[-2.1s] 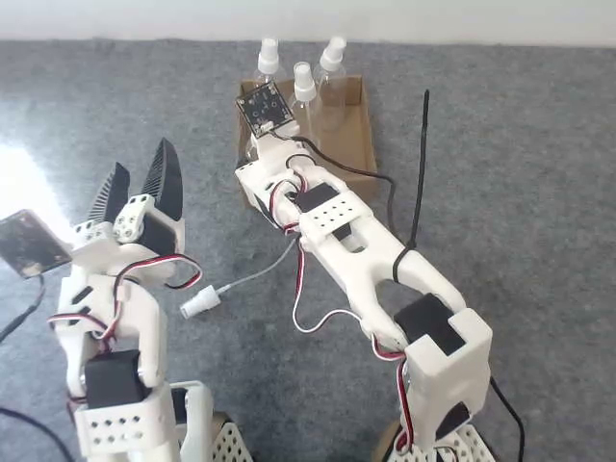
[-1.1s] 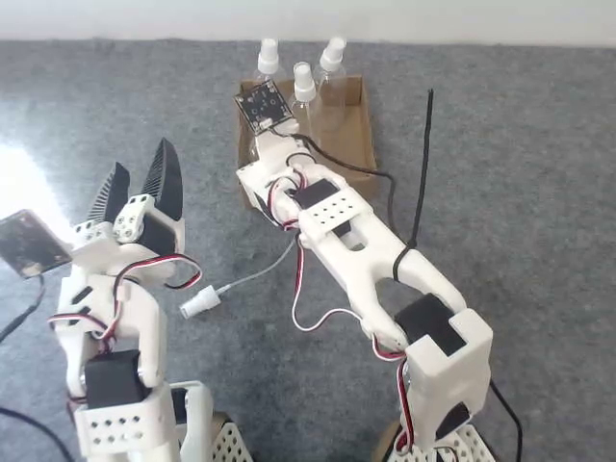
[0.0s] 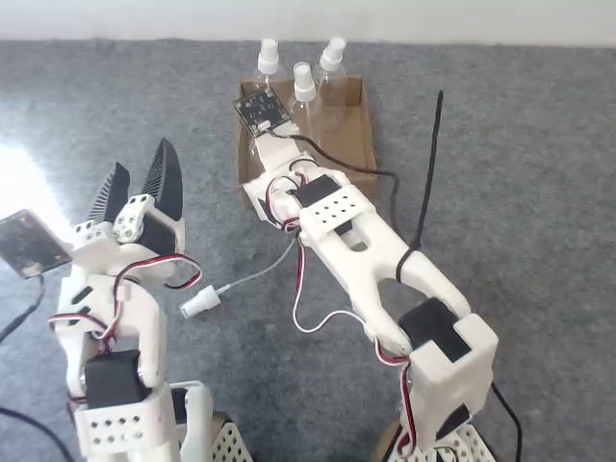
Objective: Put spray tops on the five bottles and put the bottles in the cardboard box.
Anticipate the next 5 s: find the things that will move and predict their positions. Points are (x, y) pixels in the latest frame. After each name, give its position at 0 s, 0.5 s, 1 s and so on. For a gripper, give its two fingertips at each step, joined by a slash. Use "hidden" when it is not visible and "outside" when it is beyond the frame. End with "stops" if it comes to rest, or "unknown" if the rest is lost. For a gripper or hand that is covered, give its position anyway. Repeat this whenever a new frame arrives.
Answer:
right gripper: (258, 170)/(301, 153) (267, 179)/(310, 162) (296, 187)/(341, 172) (348, 206)/(395, 194) (374, 245)/(420, 235) (377, 283)/(423, 271) (409, 308)/(450, 290) (448, 328)/(484, 303) (442, 343)/(477, 316) (407, 352)/(438, 320) (406, 337)/(439, 307)

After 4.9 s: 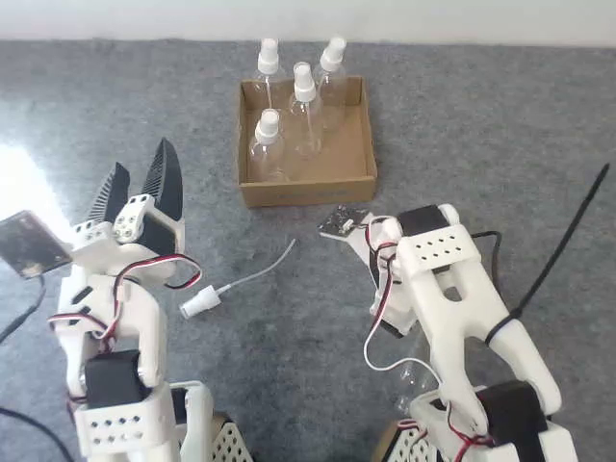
clear open-necked bottle: (422, 361) (422, 361) (423, 361) (405, 346) (386, 343) (392, 346) (398, 352) hidden hidden hidden hidden
right gripper: (398, 336)/(432, 306) (425, 349)/(455, 317) (440, 372)/(462, 336) (418, 374)/(441, 338) (400, 354)/(425, 320) (401, 341)/(423, 305) (403, 354)/(419, 313) (398, 370)/(407, 326) (391, 376)/(391, 331) (388, 374)/(388, 333) (385, 367)/(390, 333)

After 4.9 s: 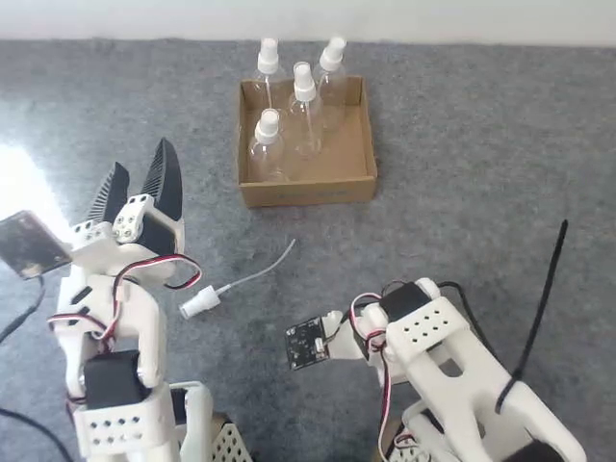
white spray top with tube: (225, 288) (225, 288) (225, 288) (225, 288) (225, 288) (225, 288) (225, 288) (225, 288) (225, 288) (231, 293) (245, 305)
left gripper: (117, 163)/(165, 139) (117, 163)/(165, 139) (117, 163)/(165, 139) (119, 167)/(168, 144) (128, 186)/(185, 168) (137, 206)/(201, 193) (152, 234)/(218, 221) (165, 251)/(226, 230) (177, 267)/(235, 238) (182, 282)/(236, 250) (174, 295)/(226, 265)
right gripper: (386, 367)/(391, 333) (382, 367)/(387, 333) (359, 328)/(373, 295) (344, 297)/(377, 275) (340, 293)/(376, 274) (336, 289)/(374, 272) (344, 294)/(384, 278) stops

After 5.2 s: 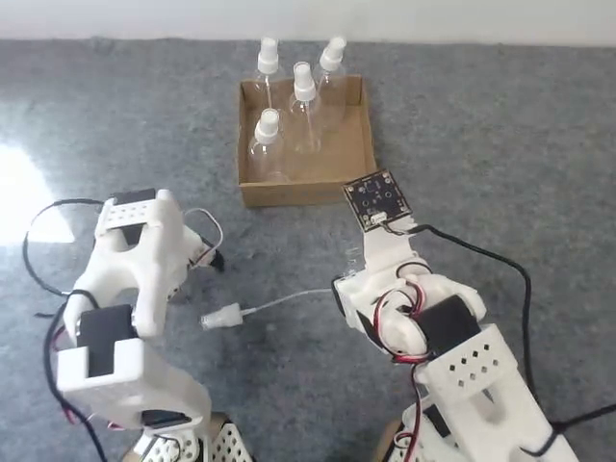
white spray top with tube: (250, 310) (249, 307) (249, 307) (249, 307) (249, 307) (249, 307) (250, 309) (252, 314) (245, 322) (239, 329) (202, 308)
left gripper: (171, 300)/(222, 271) (135, 295)/(179, 290) (144, 292)/(189, 287) (153, 289)/(199, 284) (162, 287)/(209, 281) (194, 295)/(250, 275) (213, 315)/(273, 297) (209, 309)/(271, 298) (208, 301)/(259, 292) (210, 302)/(237, 298) (178, 284)/(200, 278)

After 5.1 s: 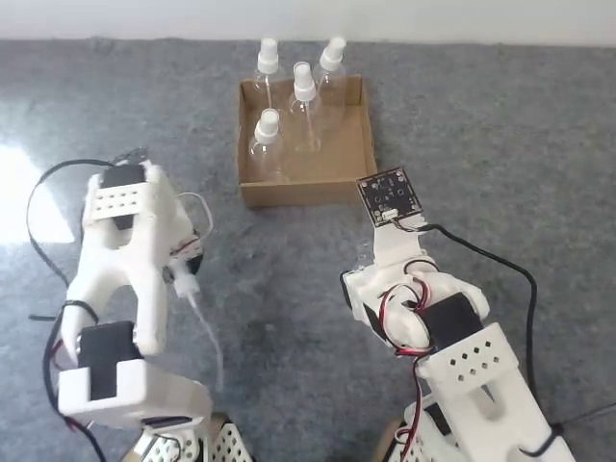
white spray top with tube: (193, 302) (169, 282) (164, 281) (171, 285) (173, 284) (173, 283) (170, 281) (169, 272) (164, 249) (158, 231) (168, 253)
left gripper: (170, 279)/(192, 272) (161, 259)/(181, 257) (163, 258)/(183, 259) (169, 263)/(190, 267) (169, 268)/(193, 275) (168, 265)/(190, 271) (170, 261)/(190, 267) (171, 255)/(190, 261) (163, 230)/(182, 234) (155, 204)/(176, 206) (157, 217)/(180, 216)

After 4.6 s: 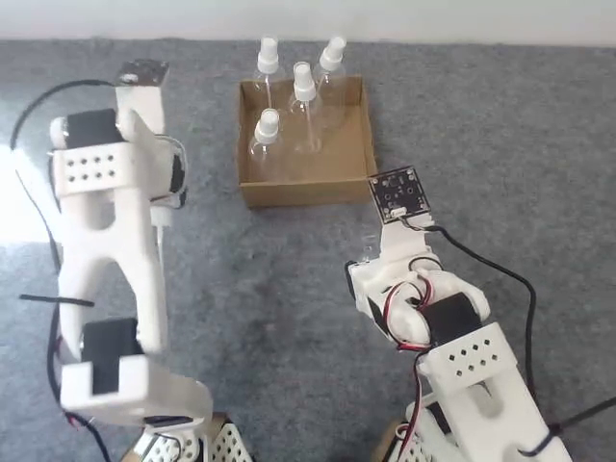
clear open-necked bottle: (376, 274) (376, 274) (333, 234) (309, 241) (284, 248) (274, 250) (274, 251) (266, 268) stops
white spray top with tube: (160, 233) (170, 258) (169, 246) (160, 230) (150, 213) (145, 187) (136, 173) (130, 189) (167, 193) (172, 193) (186, 196)
left gripper: (156, 205)/(178, 206) (157, 219)/(180, 218) (150, 197)/(176, 192) (135, 186)/(162, 178) (120, 175)/(147, 165) (108, 157)/(136, 142) (93, 153)/(120, 133) (84, 176)/(109, 158) (122, 179)/(152, 161) (128, 178)/(159, 161) (144, 180)/(176, 165)
right gripper: (354, 276)/(398, 266) (354, 276)/(398, 266) (301, 227)/(346, 204) (277, 236)/(319, 208) (253, 246)/(291, 213) (243, 249)/(280, 215) (243, 250)/(279, 215) (233, 269)/(267, 232) stops

